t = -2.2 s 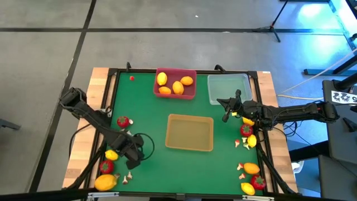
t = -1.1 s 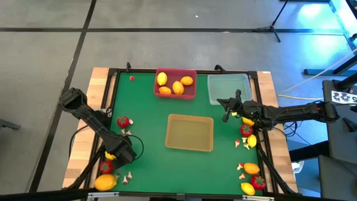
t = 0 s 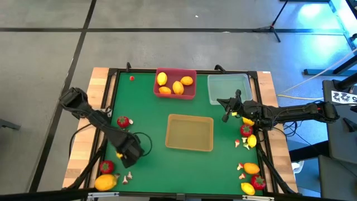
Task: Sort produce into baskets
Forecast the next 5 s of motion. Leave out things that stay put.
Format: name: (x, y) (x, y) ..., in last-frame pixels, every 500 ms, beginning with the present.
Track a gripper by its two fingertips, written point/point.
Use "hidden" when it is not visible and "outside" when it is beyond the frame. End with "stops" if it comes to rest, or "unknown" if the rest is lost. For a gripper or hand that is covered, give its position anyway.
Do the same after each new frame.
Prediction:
small yellow lemon: (121, 154) hidden (165, 109) (168, 87) (169, 80) stops
robot's left gripper: (122, 150)/(125, 157) (144, 134)/(147, 141) (162, 111)/(164, 118) (167, 83)/(170, 89) (168, 73)/(173, 80) (170, 80)/(175, 91) (171, 112)/(174, 125) (160, 141)/(164, 153) (166, 154)/(169, 169) (127, 166)/(133, 179) (106, 174)/(112, 187)
robot's right gripper: (217, 100)/(217, 100) (217, 100)/(217, 100) (217, 100)/(217, 100) (217, 100)/(217, 100) (218, 99)/(218, 99) (218, 98)/(218, 98) (214, 103)/(215, 103) (213, 107)/(214, 106) (213, 107)/(213, 106) (213, 110)/(214, 104) (212, 111)/(215, 103)

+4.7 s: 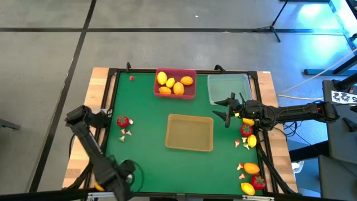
large yellow lemon: (105, 182) (105, 182) (106, 182) (108, 181) (110, 180) (118, 171) (132, 146) (146, 122) (156, 96) (165, 70) (162, 85)
robot's left gripper: (114, 172)/(120, 185) (104, 173)/(110, 187) (102, 174)/(108, 187) (104, 175)/(108, 185) (107, 176)/(112, 185) (114, 170)/(120, 179) (128, 144)/(135, 152) (143, 117)/(148, 126) (155, 93)/(160, 103) (160, 67)/(166, 75) (159, 77)/(164, 85)
robot's right gripper: (212, 111)/(214, 103) (212, 112)/(215, 103) (213, 112)/(215, 103) (213, 112)/(215, 103) (213, 112)/(215, 103) (213, 112)/(215, 104) (213, 112)/(215, 104) (213, 110)/(216, 102) (213, 109)/(216, 101) (214, 104)/(218, 96) (214, 105)/(218, 97)

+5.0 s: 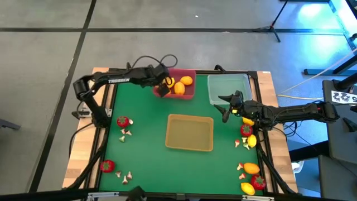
robot's left gripper: (159, 77)/(164, 85) (159, 81)/(165, 90) (166, 79)/(173, 91) (177, 94)/(181, 108) (180, 112)/(184, 125) (180, 122)/(181, 137) stops
robot's right gripper: (214, 105)/(218, 97) (214, 107)/(218, 99) (213, 108)/(217, 100) (219, 105)/(223, 98) (229, 107)/(234, 100) (240, 116)/(246, 109) (244, 120)/(249, 113) (245, 122)/(250, 115) (245, 124)/(249, 117) (246, 117)/(248, 113) (218, 97)/(220, 93)

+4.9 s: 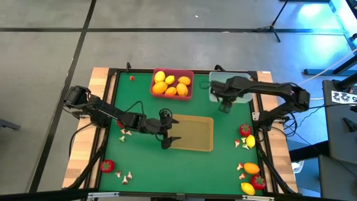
robot's left gripper: (180, 123)/(181, 138) (179, 121)/(181, 136) (179, 114)/(182, 129) (179, 102)/(181, 117) stops
robot's right gripper: (226, 102)/(228, 97) (198, 87)/(200, 82) (185, 82)/(187, 78) (178, 75)/(181, 71) (180, 78)/(186, 69) (196, 92)/(200, 81) (223, 120)/(226, 109) (234, 125)/(237, 114) (235, 125)/(238, 113) (238, 128)/(242, 117) (243, 130)/(249, 121)

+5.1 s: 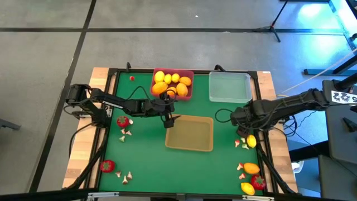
red tomato: hidden (244, 130) (244, 130) (244, 130) (245, 130) (247, 129) hidden hidden hidden (216, 80) (214, 80)
robot's left gripper: (178, 102)/(181, 116) (177, 102)/(179, 116) (177, 104)/(182, 117) (180, 109)/(184, 123) (181, 110)/(184, 124) (181, 111)/(184, 124) (181, 110)/(184, 124) (181, 111)/(184, 124) (180, 107)/(184, 120) (176, 101)/(181, 114) (173, 95)/(178, 108)
robot's right gripper: (243, 130)/(249, 121) (243, 131)/(249, 122) (244, 133)/(249, 123) (242, 135)/(248, 125) (243, 135)/(247, 125) (245, 133)/(248, 124) (243, 126)/(244, 119) (233, 114)/(235, 107) (224, 98)/(228, 91) (216, 84)/(220, 80) (213, 84)/(218, 79)

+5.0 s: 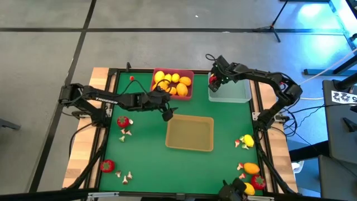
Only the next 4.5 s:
robot's left gripper: (173, 95)/(178, 108) (173, 95)/(178, 108) (158, 107)/(163, 119) (132, 110)/(141, 120) (119, 115)/(132, 121) (118, 117)/(131, 123) (119, 118)/(129, 124) (119, 119)/(127, 124) (124, 117)/(130, 122) (146, 114)/(152, 121)
robot's right gripper: (213, 84)/(218, 79) (212, 84)/(220, 76) (204, 94)/(210, 83) (200, 124)/(202, 110) (202, 138)/(203, 123) (201, 137)/(202, 123) (201, 138)/(202, 123) (201, 138)/(203, 123) (201, 138)/(202, 123) (204, 134)/(206, 120)

